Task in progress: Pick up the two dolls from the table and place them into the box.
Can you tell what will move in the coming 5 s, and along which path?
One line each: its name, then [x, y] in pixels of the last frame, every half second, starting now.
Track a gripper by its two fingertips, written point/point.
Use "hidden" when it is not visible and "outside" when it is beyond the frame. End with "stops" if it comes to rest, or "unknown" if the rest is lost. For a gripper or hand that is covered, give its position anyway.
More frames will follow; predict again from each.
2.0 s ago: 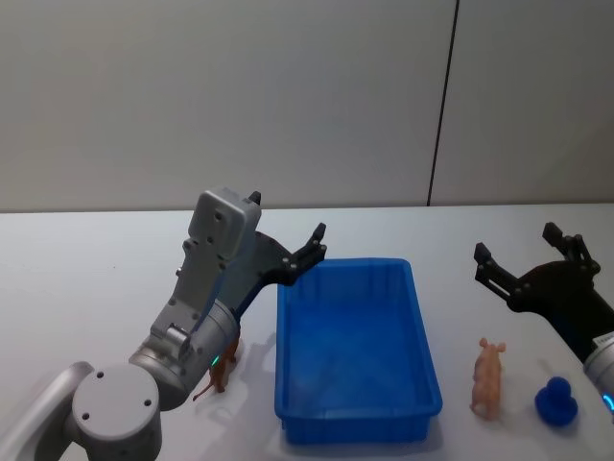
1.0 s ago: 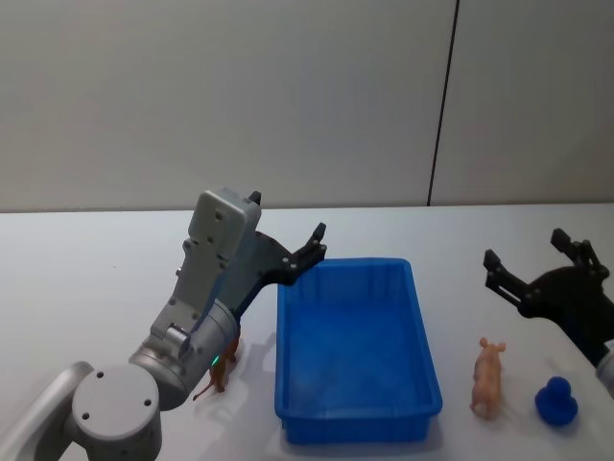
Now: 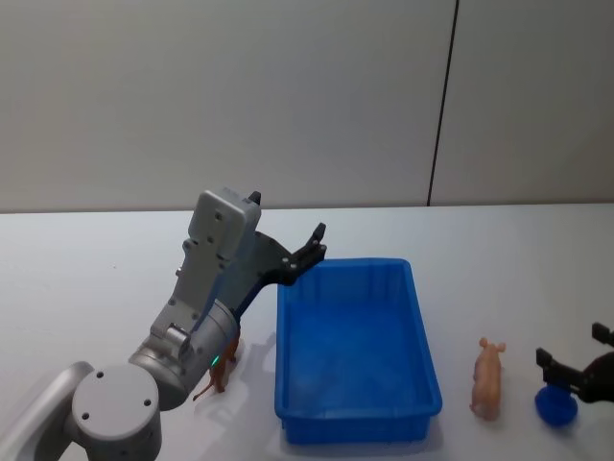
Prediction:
blue toy figure: [556, 402] [556, 402] [557, 397] [559, 384] [549, 357] [521, 309] [449, 314] [402, 333] [386, 387] [393, 395] [393, 395]
robot's right gripper: [539, 354]/[593, 329] [533, 391]/[583, 366] [528, 405]/[572, 383] [537, 400]/[562, 388] [538, 357]/[559, 348] [504, 312]/[519, 303] [435, 318]/[445, 308] [383, 339]/[400, 320] [367, 349]/[401, 310] [390, 347]/[431, 307] [438, 361]/[482, 327]

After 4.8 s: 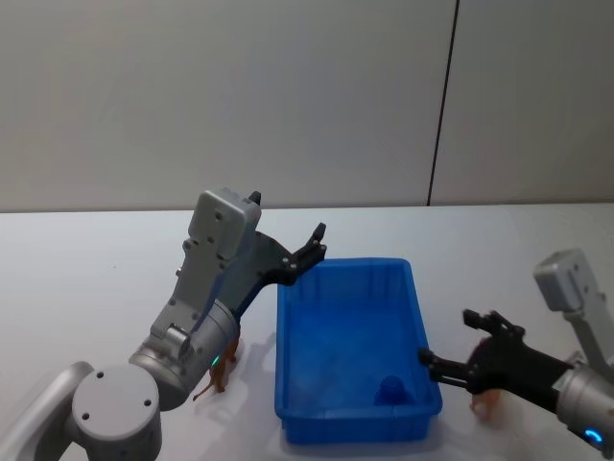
pink toy pig: [487, 379] [487, 379] [487, 379] [487, 379] [486, 375] [481, 363] [478, 338] [471, 294] [422, 280] [369, 335] [326, 378]
robot's right gripper: [421, 353]/[464, 317] [455, 378]/[500, 346] [457, 400]/[503, 368] [456, 404]/[503, 375] [454, 392]/[499, 366] [462, 374]/[486, 361] [469, 353]/[487, 343] [459, 304]/[478, 293] [412, 293]/[430, 280] [374, 312]/[407, 288] [393, 310]/[439, 279]

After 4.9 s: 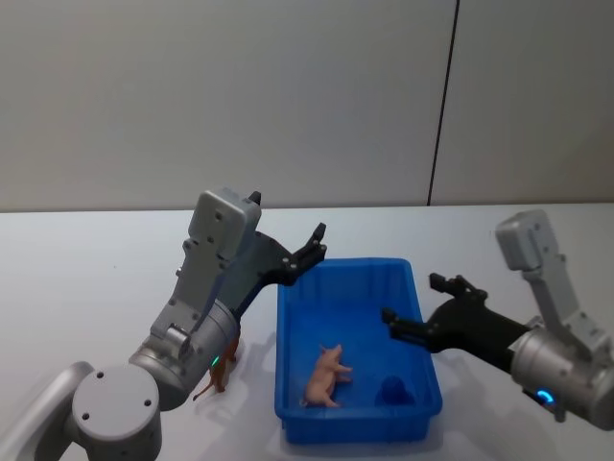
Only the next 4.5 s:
brown toy lion: [224, 347] [224, 347] [224, 347] [224, 347] [224, 347] [224, 347] [224, 347] [228, 335] [237, 305] [247, 276]
robot's left gripper: [258, 191]/[319, 222] [258, 191]/[319, 222] [242, 203]/[304, 233] [212, 252]/[275, 277] [198, 303]/[259, 325] [192, 328]/[250, 349] [192, 336]/[248, 357] [206, 344]/[239, 357] [212, 339]/[229, 346] [226, 284]/[243, 292]
robot's right gripper: [383, 312]/[429, 279] [434, 312]/[481, 282] [455, 313]/[502, 283] [461, 313]/[508, 284] stops

